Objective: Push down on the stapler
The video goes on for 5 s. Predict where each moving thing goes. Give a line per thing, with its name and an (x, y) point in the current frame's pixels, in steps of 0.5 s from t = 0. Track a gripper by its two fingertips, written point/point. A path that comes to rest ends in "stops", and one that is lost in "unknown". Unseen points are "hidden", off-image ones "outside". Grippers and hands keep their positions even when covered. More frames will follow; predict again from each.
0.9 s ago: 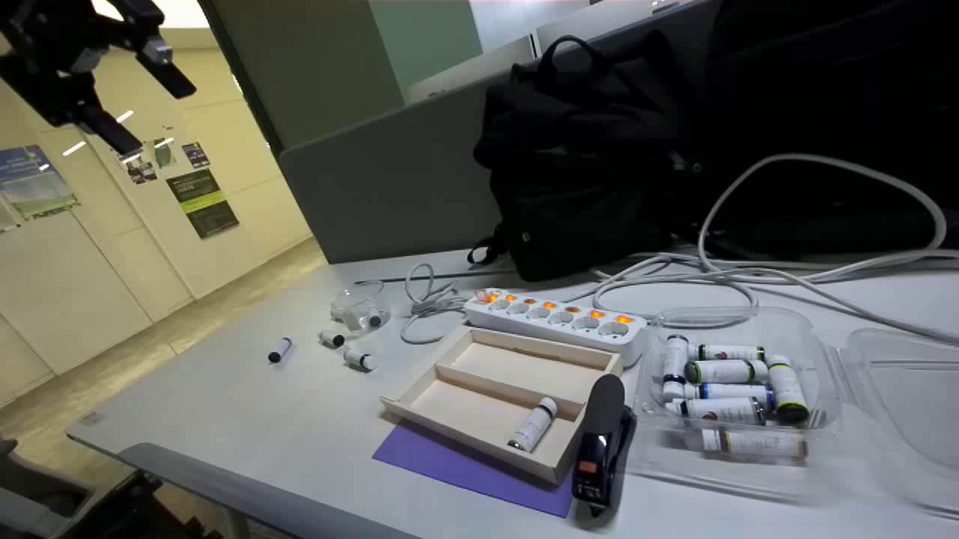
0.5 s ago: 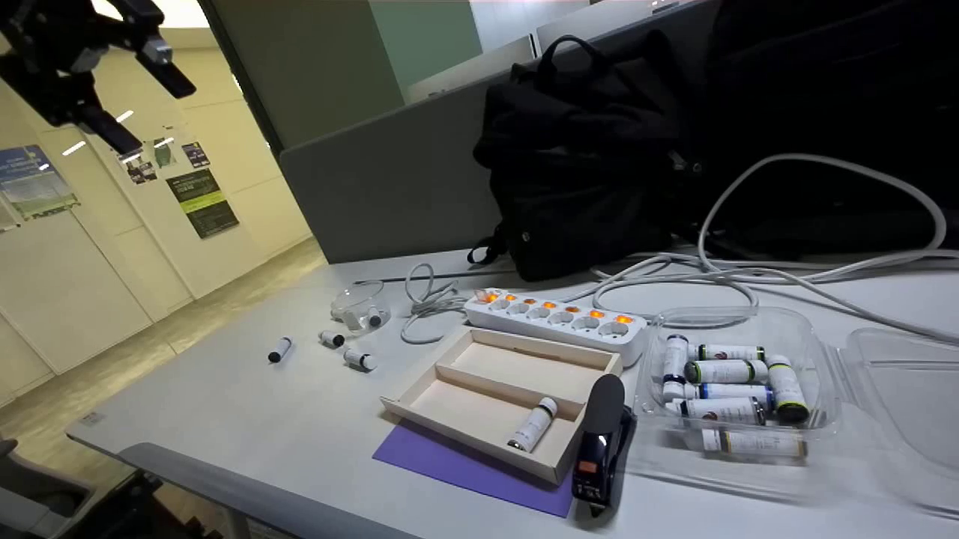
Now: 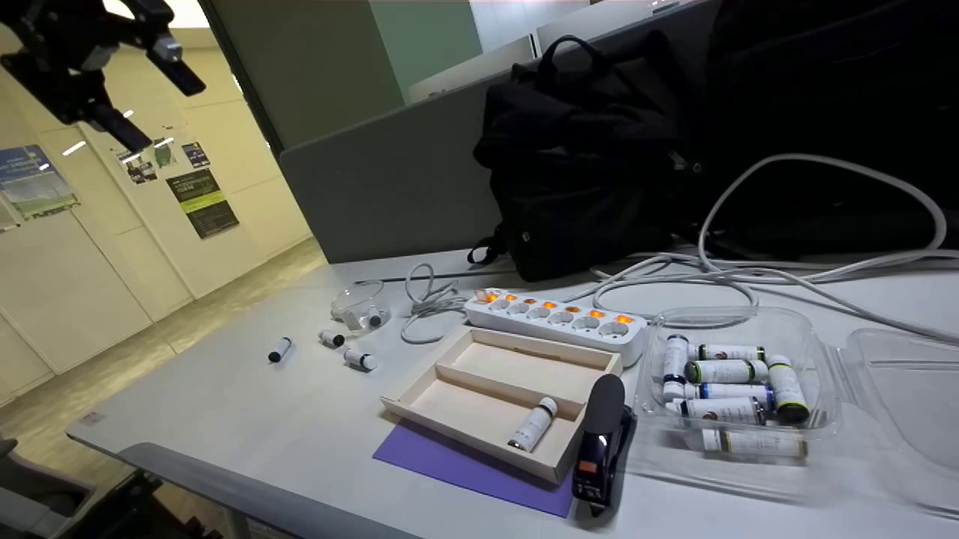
black stapler: (602, 446) (602, 446) (602, 446) (602, 446) (602, 446) (602, 446) (602, 446) (602, 446) (602, 446) (602, 446) (624, 453)
robot gripper: (142, 148)/(196, 91) (236, 176)/(304, 135) (330, 204)/(412, 178) (423, 233)/(513, 222) (505, 275)/(517, 271) (556, 309)/(565, 307) (591, 342)/(597, 340) (601, 371)/(607, 369) (603, 383)/(609, 381) (605, 394)/(611, 393) (614, 406)/(620, 404)

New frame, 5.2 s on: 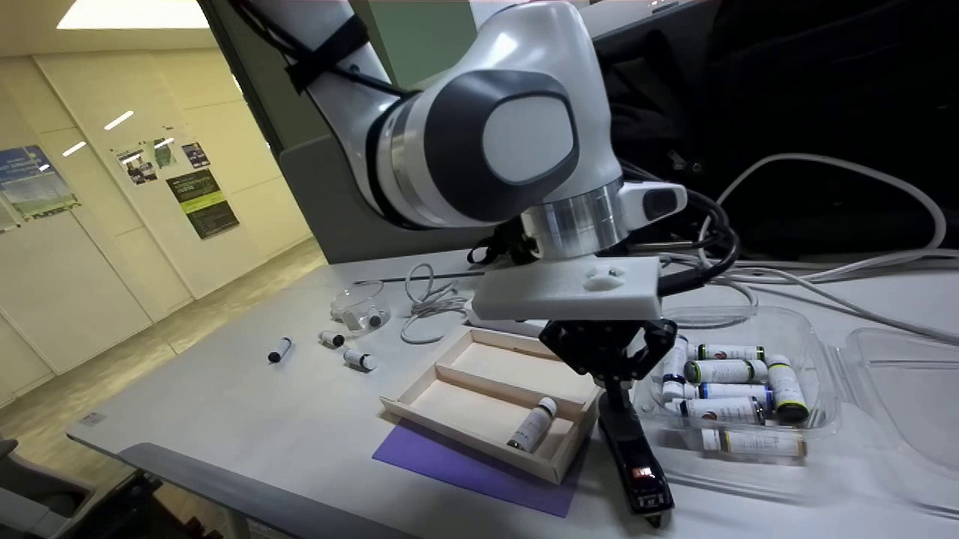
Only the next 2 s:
robot gripper: (617, 410)/(623, 409) (621, 414)/(628, 412) (618, 388)/(626, 387) (613, 348)/(622, 347) (610, 319)/(619, 317)

